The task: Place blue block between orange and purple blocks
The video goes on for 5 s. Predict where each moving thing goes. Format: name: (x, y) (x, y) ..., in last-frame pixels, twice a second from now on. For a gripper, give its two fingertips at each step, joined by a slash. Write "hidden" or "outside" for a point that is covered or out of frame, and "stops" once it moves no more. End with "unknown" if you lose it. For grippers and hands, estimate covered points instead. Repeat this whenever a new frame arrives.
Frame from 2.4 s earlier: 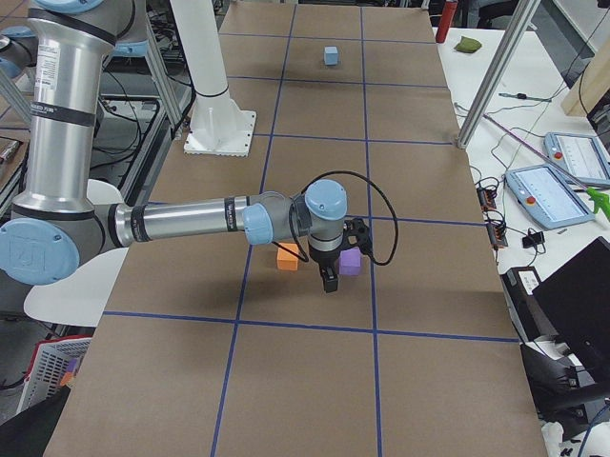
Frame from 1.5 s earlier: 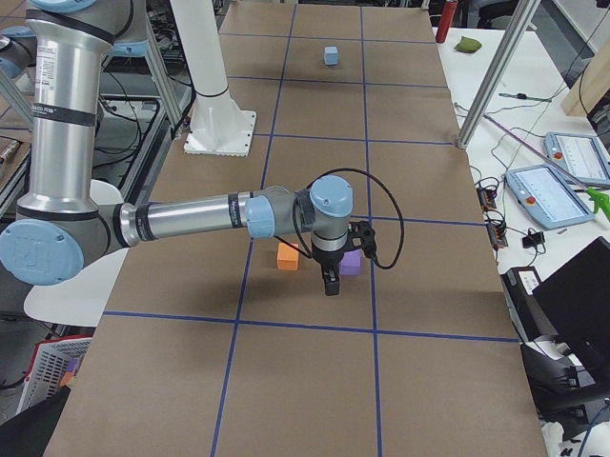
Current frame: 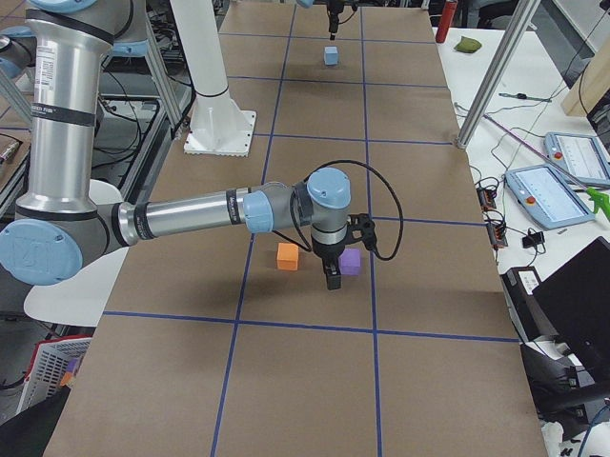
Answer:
light blue block: (331, 55) (331, 55) (331, 55) (331, 55) (330, 73) (330, 92) (330, 114) (331, 132) (333, 133) (333, 133) hidden
robot's left gripper: (329, 34)/(330, 41) (325, 46)/(327, 56) (327, 52)/(329, 62) (331, 57)/(332, 65) (336, 59)/(337, 65) (334, 86)/(335, 92) (333, 124)/(332, 133) (334, 133)/(332, 143) (335, 133)/(333, 143) (335, 134)/(333, 143) (340, 128)/(338, 141)
robot's right gripper: (325, 257)/(332, 287) (325, 256)/(332, 285) (324, 254)/(332, 283) (324, 253)/(331, 283) (325, 244)/(333, 274) (325, 242)/(335, 271) (320, 238)/(331, 267) (321, 234)/(332, 263) (324, 222)/(334, 250) (329, 202)/(335, 229) (337, 170)/(339, 195)

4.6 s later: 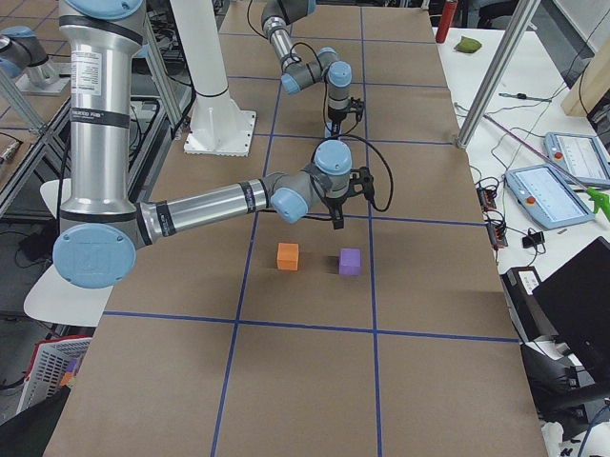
light blue block: (333, 133) hidden hidden (333, 133) (333, 133) (333, 133) (332, 132) (331, 131) (331, 140) (330, 183) (327, 220)
robot's left gripper: (335, 134)/(333, 144) (342, 125)/(340, 139) (342, 97)/(341, 108) (340, 66)/(340, 75) stops
robot's right gripper: (331, 197)/(336, 224) (337, 165)/(339, 189) (330, 142)/(330, 163) (325, 126)/(322, 145) (332, 120)/(329, 138) (335, 122)/(332, 139) (335, 128)/(333, 144) (336, 130)/(334, 142) (335, 131)/(333, 143) (337, 168)/(337, 182) (328, 218)/(329, 234)

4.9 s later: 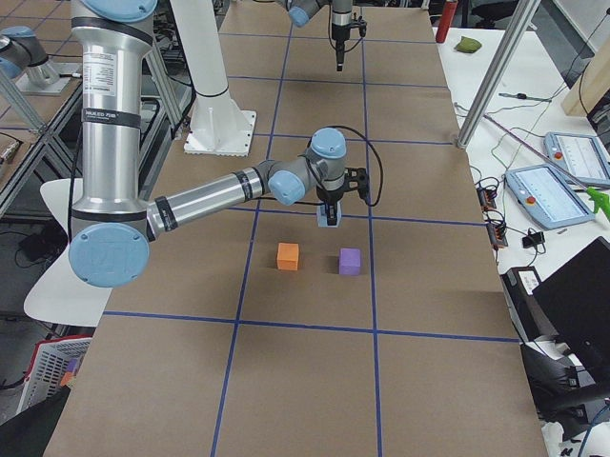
light blue block: (329, 214) (323, 235) (321, 247) (322, 254) stops
robot's right gripper: (331, 207)/(332, 222) (325, 235)/(326, 251) (322, 244)/(323, 260) (323, 252)/(324, 268) (324, 254)/(325, 269) (324, 253)/(326, 268) (325, 250)/(325, 266) (325, 248)/(325, 266) (326, 237)/(328, 261) (331, 227)/(332, 253) (343, 236)/(345, 265)

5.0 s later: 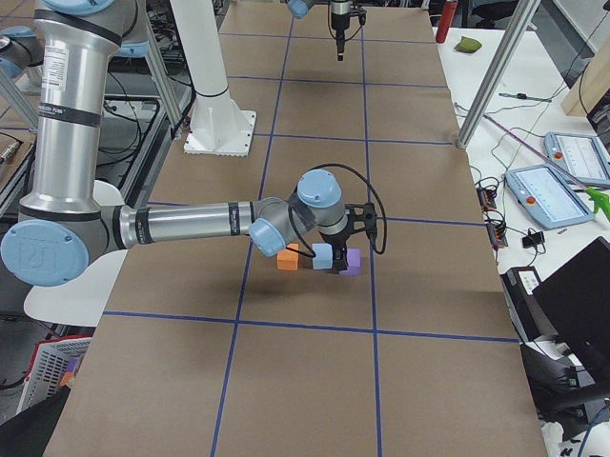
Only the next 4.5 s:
robot's left gripper: (339, 52)/(339, 61) (343, 20)/(339, 31) outside/(343, 1) outside outside outside outside outside stops
robot's right gripper: (344, 236)/(346, 265) (352, 249)/(358, 281) (348, 256)/(354, 288) (346, 261)/(351, 294) (349, 254)/(356, 287) (351, 251)/(358, 283) (354, 246)/(361, 278) stops

